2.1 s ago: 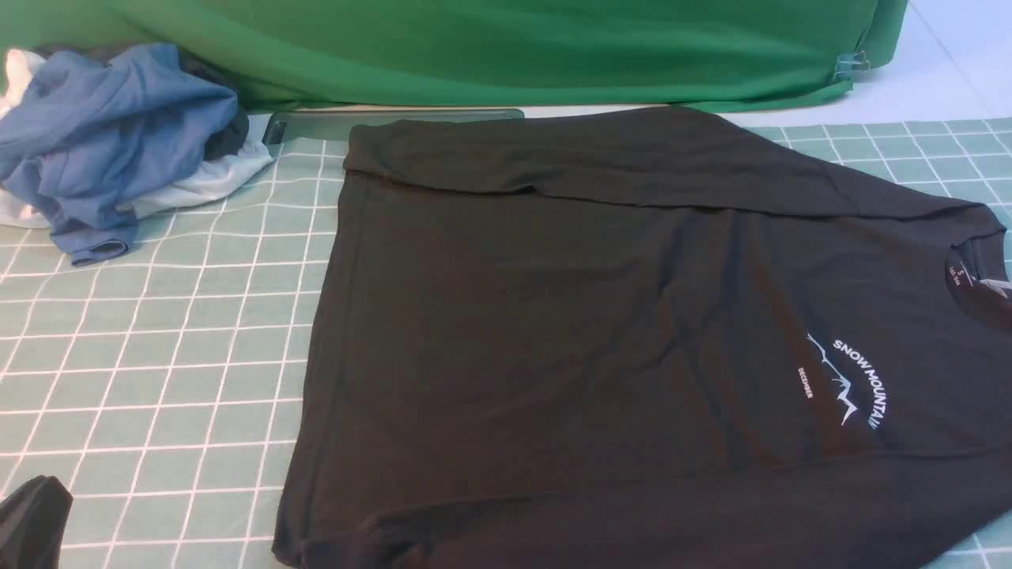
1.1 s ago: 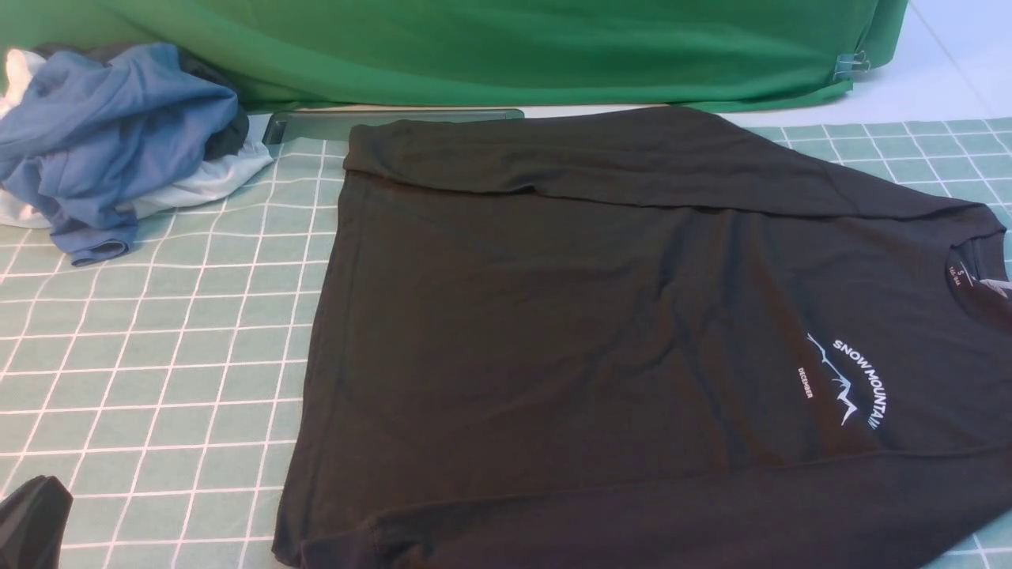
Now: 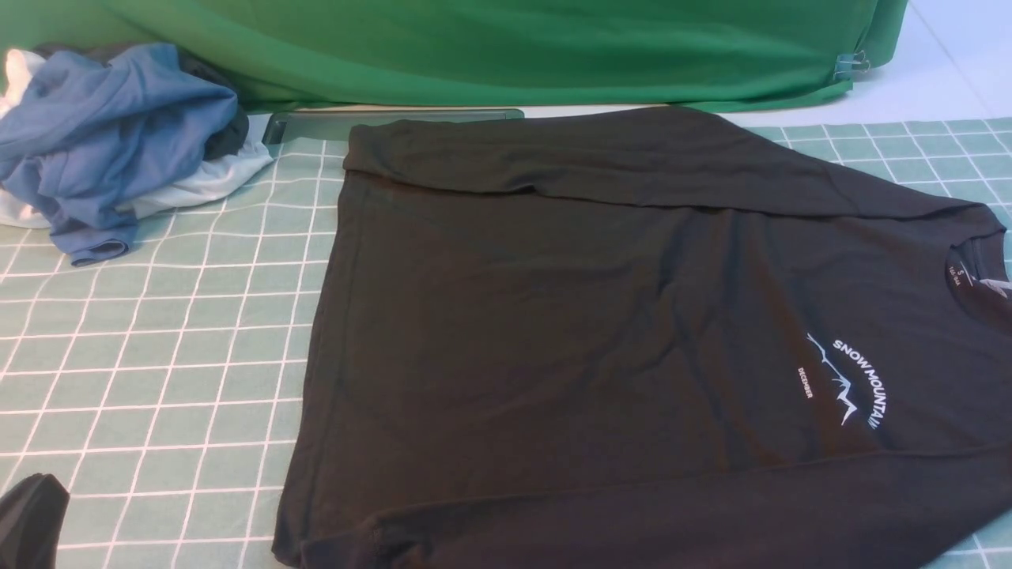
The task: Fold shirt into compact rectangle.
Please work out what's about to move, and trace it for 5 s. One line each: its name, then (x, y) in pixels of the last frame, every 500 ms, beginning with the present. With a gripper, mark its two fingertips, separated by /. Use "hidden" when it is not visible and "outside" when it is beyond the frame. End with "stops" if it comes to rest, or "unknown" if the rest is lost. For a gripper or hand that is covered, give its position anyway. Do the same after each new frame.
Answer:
black long-sleeved shirt: (636, 348) (636, 348) (636, 348) (636, 348) (636, 348) (636, 348) (636, 348) (635, 347) (631, 342) (627, 336) (617, 330)
robot's left gripper: (41, 494)/(44, 494) outside outside (267, 496)/(269, 495) (310, 539)/(342, 536) (294, 556)/(349, 552) (336, 556)/(340, 555) (338, 545)/(348, 543) (342, 544)/(345, 543) (345, 221)/(348, 220) (326, 237)/(337, 233)
robot's right gripper: outside outside outside outside (973, 357)/(979, 356) (971, 357)/(981, 355) stops

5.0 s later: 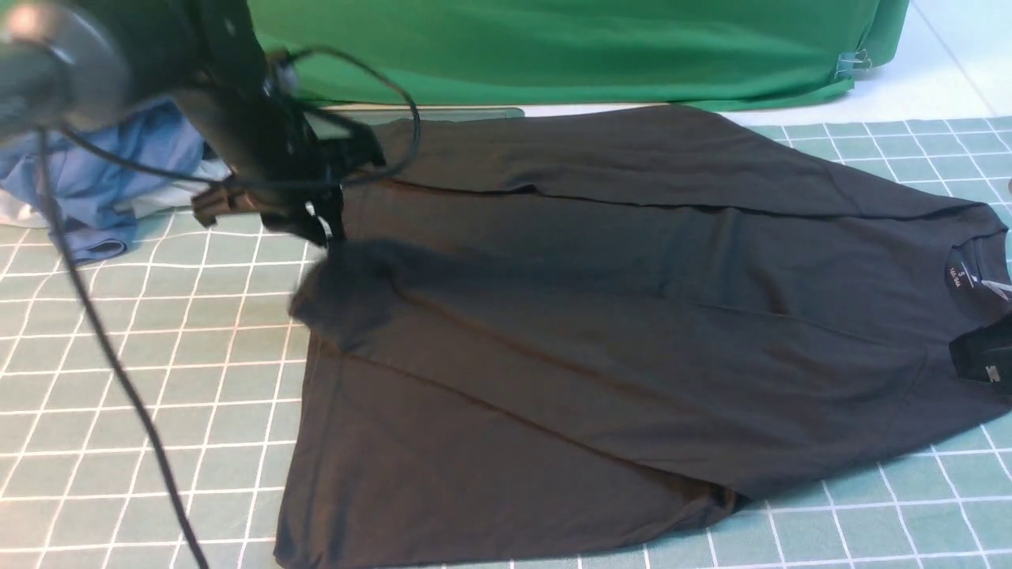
robot's left gripper: (325, 235)/(336, 232) (322, 146)/(361, 119) (377, 175)/(399, 155) (397, 153)/(399, 151) (380, 39)/(382, 37) (363, 281)/(365, 280) (298, 326)/(319, 319) (266, 409)/(324, 391) (271, 543)/(331, 533) (286, 558)/(344, 539) (310, 534)/(314, 533)
robot's right gripper: (966, 356)/(986, 352) (964, 358)/(984, 353) (961, 326)/(985, 323) (960, 303)/(986, 300) (958, 292)/(988, 289) (962, 282)/(993, 279) (961, 278)/(995, 275) (960, 288)/(995, 285) (960, 290)/(995, 287) (960, 288)/(995, 286) (899, 356)/(936, 343)

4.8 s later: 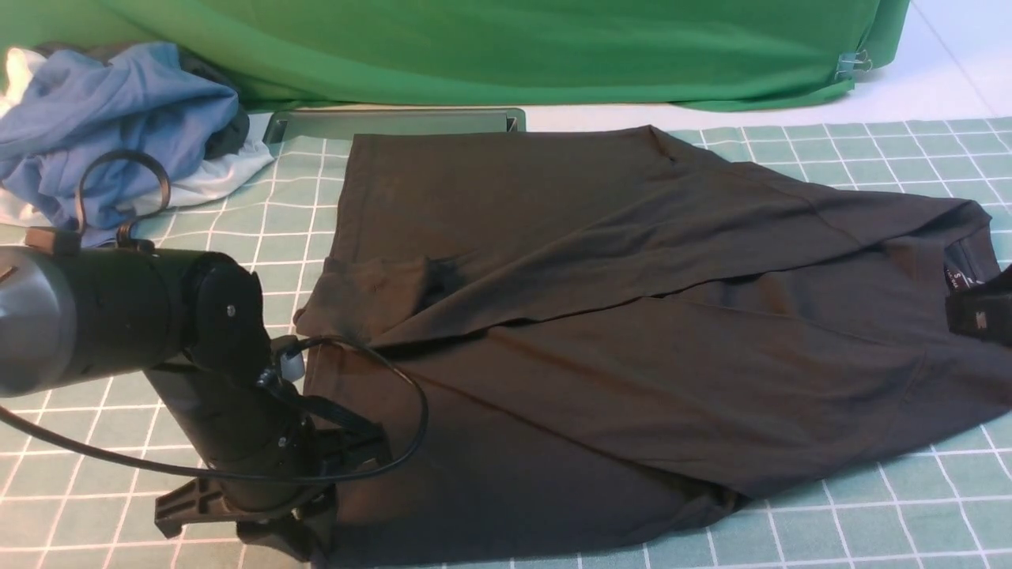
black long-sleeved shirt: (617, 338) (618, 336) (620, 333) (621, 330) (633, 359) (649, 395) (652, 358) (664, 312) (670, 291) stops
robot's left gripper: (310, 548)/(326, 542) (273, 506)/(277, 505) (269, 511)/(273, 510) (278, 487)/(282, 486) (267, 489)/(271, 488) outside (304, 352)/(307, 351) (366, 212)/(369, 210) (378, 186)/(381, 184) (359, 158)/(376, 144) (369, 154)/(406, 129)
robot's right gripper: (957, 309)/(991, 306) (817, 456)/(877, 403) (791, 509)/(836, 447) (771, 520)/(799, 468) (799, 497)/(804, 489) outside (839, 432)/(847, 424) (813, 269)/(821, 265) (784, 225)/(798, 219) (770, 218)/(794, 208) (823, 119)/(843, 113)

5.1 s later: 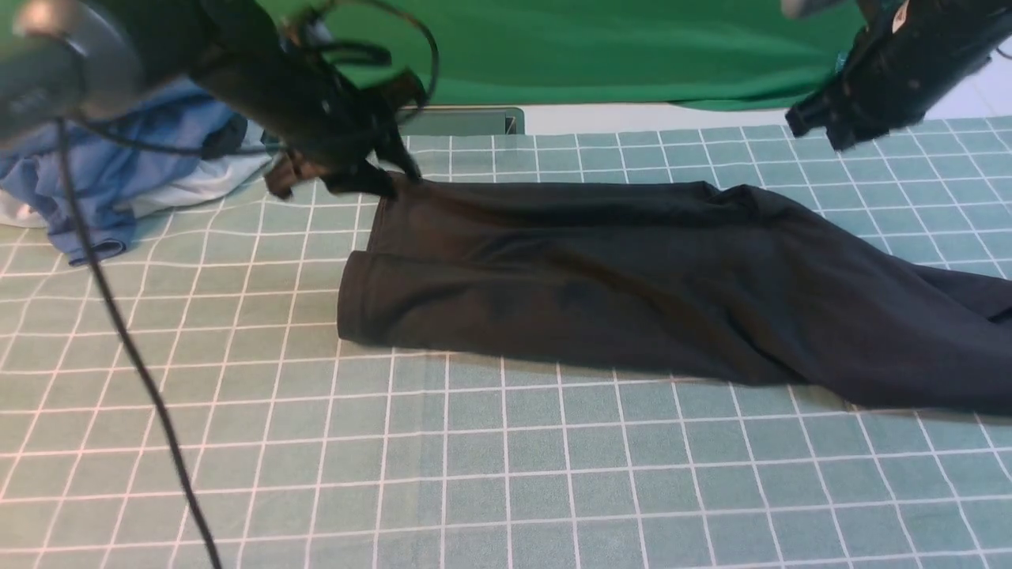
black long-sleeved shirt: (674, 289) (674, 289) (674, 289) (674, 289) (668, 300) (630, 342) (620, 346) stops
robot's left gripper: (396, 188)/(412, 177) (411, 186)/(426, 176) (353, 162)/(402, 123) (328, 350)/(386, 325) (376, 324)/(380, 323) (282, 481)/(284, 480) (216, 432)/(268, 414) (318, 382)/(328, 377) (289, 440)/(291, 440) (269, 448)/(302, 437) (267, 446)/(308, 433)
robot's right gripper: (838, 142)/(844, 140) (856, 189)/(860, 188) (841, 172)/(844, 171) (985, 241)/(990, 239) (990, 281)/(995, 279) (1010, 298)/outside (1003, 281)/(1009, 279) (1001, 276)/(1007, 274) (965, 328)/(986, 319) (996, 351)/outside (1008, 380)/outside

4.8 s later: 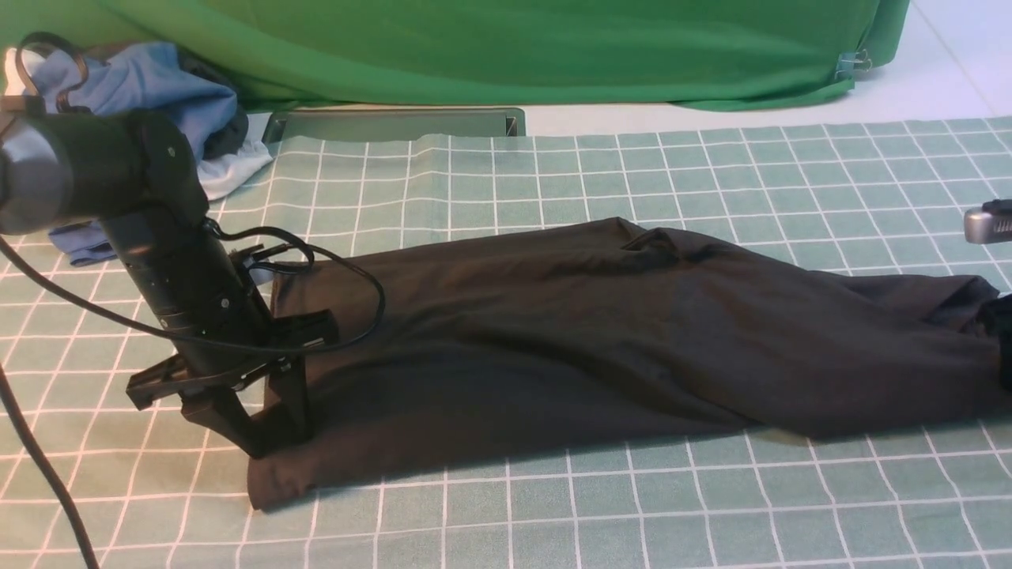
robot's left gripper: (264, 448)/(306, 435) (270, 444)/(311, 430) (274, 441)/(314, 427) (270, 441)/(311, 427) (270, 421)/(311, 407) (273, 413)/(314, 399) (278, 412)/(318, 398) (249, 308)/(290, 297) stops
robot's right gripper: outside outside (964, 361)/outside (989, 355)/(996, 356) (1000, 234)/outside (969, 284)/(1010, 277) (958, 313)/(980, 306) (969, 254)/(972, 254) (951, 213)/(978, 205) outside (1001, 280)/outside

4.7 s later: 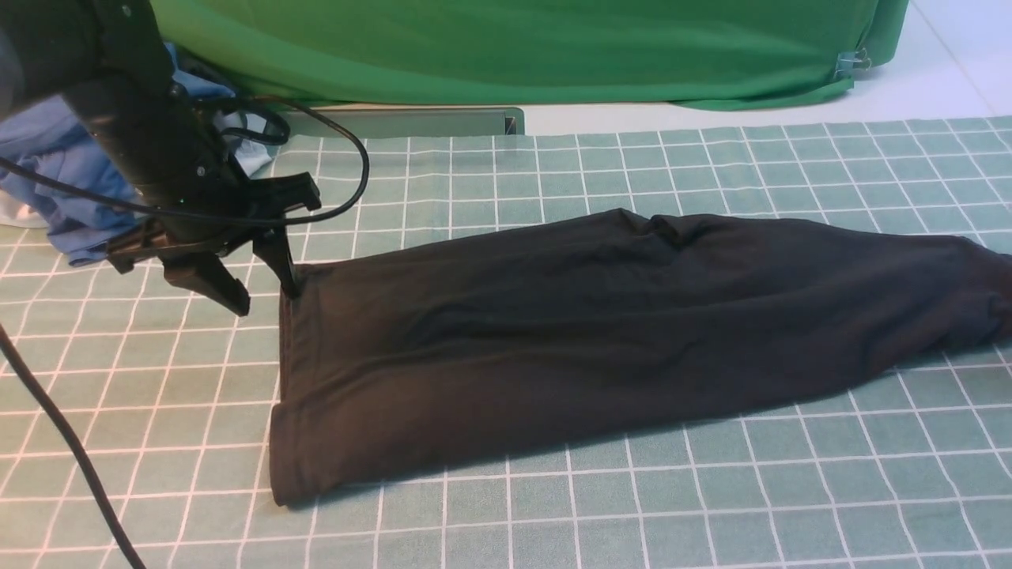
black long-sleeved shirt: (613, 335) (613, 335) (616, 335) (658, 335) (632, 337) (571, 351) (563, 352) (563, 352) (565, 354) (593, 371) (596, 370)
robot's left gripper: (248, 303)/(289, 290) (253, 294)/(293, 281) (252, 296)/(292, 283) (245, 297)/(286, 285) (270, 289)/(273, 288) (208, 230)/(210, 229) (211, 229)/(213, 228) (274, 360)/(283, 356) (280, 363)/(326, 343) (274, 350)/(323, 330) (273, 350)/(321, 331)
robot's right gripper: outside (960, 311)/outside (989, 317)/(996, 318) outside (691, 193)/(698, 193) (409, 300)/(427, 298) (472, 295)/(522, 280) (755, 350)/(819, 343) (752, 424)/(793, 420) (816, 472)/(822, 472) (830, 481)/(870, 476)

